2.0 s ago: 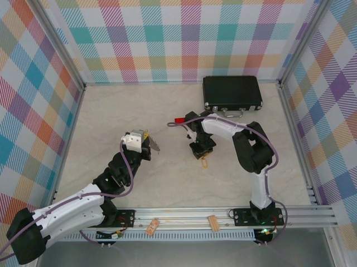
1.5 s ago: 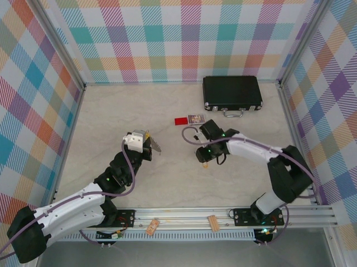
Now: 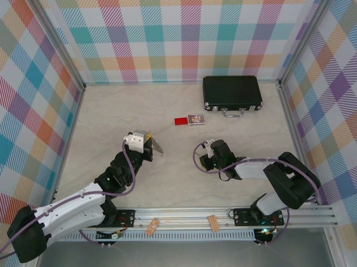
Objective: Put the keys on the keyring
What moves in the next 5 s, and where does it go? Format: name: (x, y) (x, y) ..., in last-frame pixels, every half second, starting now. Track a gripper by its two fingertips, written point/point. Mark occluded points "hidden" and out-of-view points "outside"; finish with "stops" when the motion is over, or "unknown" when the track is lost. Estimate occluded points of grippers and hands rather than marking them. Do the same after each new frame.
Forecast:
key with yellow tag: (204, 162) (202, 163) (200, 156) (202, 160) (204, 162) (204, 162) (204, 161) (200, 155) hidden (204, 152) hidden
robot's right gripper: (202, 158)/(204, 157) (203, 157)/(203, 157) (201, 149)/(201, 149) (201, 155)/(202, 155) (201, 155)/(204, 154) (201, 156)/(203, 155) (203, 156)/(203, 156) (200, 149)/(200, 149) (196, 138)/(196, 138) (201, 150)/(201, 150) (197, 141)/(197, 141)

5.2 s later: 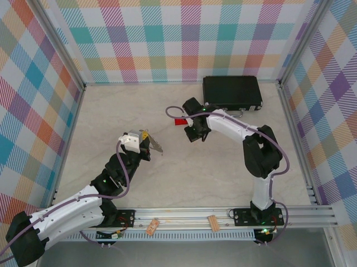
robot's right gripper: (194, 137)/(194, 137) (195, 140)/(195, 140) (199, 147)/(199, 147) (205, 155)/(205, 155) (207, 159)/(208, 159) (205, 156)/(211, 153) (208, 163)/(213, 161) (206, 160)/(209, 159) (206, 160)/(209, 159) (207, 159)/(207, 159) (205, 151)/(205, 151)

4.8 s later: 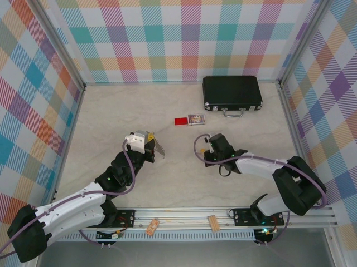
key with yellow tag: (203, 151) hidden hidden hidden (194, 141) hidden hidden hidden hidden (214, 164) (212, 163)
robot's right gripper: (207, 155)/(207, 155) (200, 143)/(200, 143) (194, 141)/(194, 141) (200, 152)/(200, 152) (194, 137)/(194, 137) (197, 143)/(197, 143) (202, 152)/(202, 152) (207, 159)/(207, 159) (209, 164)/(209, 164) (213, 165)/(213, 165) (209, 164)/(214, 162)

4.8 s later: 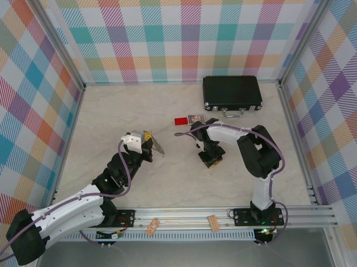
metal keyring plate with yellow handle: (152, 142) (153, 142) (154, 142) (155, 142) (154, 142) (154, 142) (154, 142) (155, 143) (160, 145) (168, 148) (176, 151)
key with yellow tag: (215, 164) (208, 161) (205, 160) (204, 159) (204, 158) (204, 158) (203, 158) (204, 154) (202, 150) (196, 151) (194, 150)
robot's left gripper: (150, 134)/(150, 134) (150, 134)/(150, 134) (151, 135)/(151, 135) (151, 135)/(151, 135) (151, 135)/(151, 135) (151, 135)/(151, 135) (151, 134)/(151, 135) (151, 134)/(151, 135) (157, 138)/(157, 138) (166, 141)/(166, 141) (177, 146)/(177, 146)
robot's right gripper: (211, 166)/(215, 164) (208, 160)/(215, 158) (210, 164)/(216, 163) (205, 163)/(209, 161) (208, 162)/(211, 161) (208, 163)/(211, 162) (209, 163)/(211, 162) (209, 160)/(209, 160) (202, 149)/(202, 149) (194, 150)/(194, 150) (193, 148)/(193, 148)

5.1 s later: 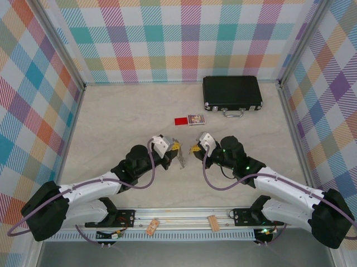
metal keyring plate with yellow handle: (178, 151) (184, 155) (182, 157) (178, 162) stops
key with yellow tag: (194, 150) (193, 151) (193, 152) (192, 152) (189, 157) (187, 158) stops
robot's left gripper: (179, 145)/(179, 145) (185, 148)/(185, 148) (183, 152)/(183, 152) (180, 156)/(180, 156) stops
robot's right gripper: (192, 148)/(192, 148) (191, 150)/(191, 150) (191, 151)/(191, 151) (191, 149)/(191, 149) (190, 155)/(190, 155) (186, 155)/(186, 155) stops

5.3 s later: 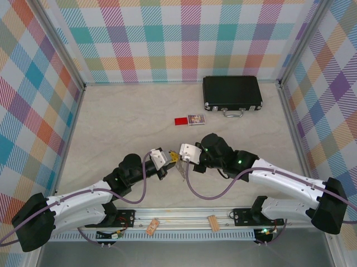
metal keyring plate with yellow handle: (177, 162) (177, 161) (177, 160) (178, 161) (178, 161) (178, 161) (178, 161) (176, 159) (180, 159) (181, 152) (182, 149)
key with yellow tag: (184, 159) (182, 161) (184, 160) (185, 159) (185, 159) (184, 160) (183, 161) (185, 161) (190, 158) (196, 159) (200, 160)
robot's left gripper: (178, 156)/(178, 156) (179, 156)/(179, 156) (178, 155)/(178, 155) (179, 156)/(179, 156) (179, 156)/(179, 156) (179, 156)/(179, 156) (179, 156)/(179, 156) (179, 153)/(179, 153) (181, 153)/(181, 153) (189, 148)/(189, 148) (187, 144)/(187, 144)
robot's right gripper: (184, 157)/(184, 157) (182, 159)/(182, 159) (185, 158)/(185, 158) (186, 155)/(186, 155) (185, 156)/(185, 156) (185, 156)/(185, 156) (183, 159)/(183, 159) (184, 158)/(184, 158) (189, 154)/(189, 154) (200, 154)/(200, 154) (201, 154)/(201, 154)

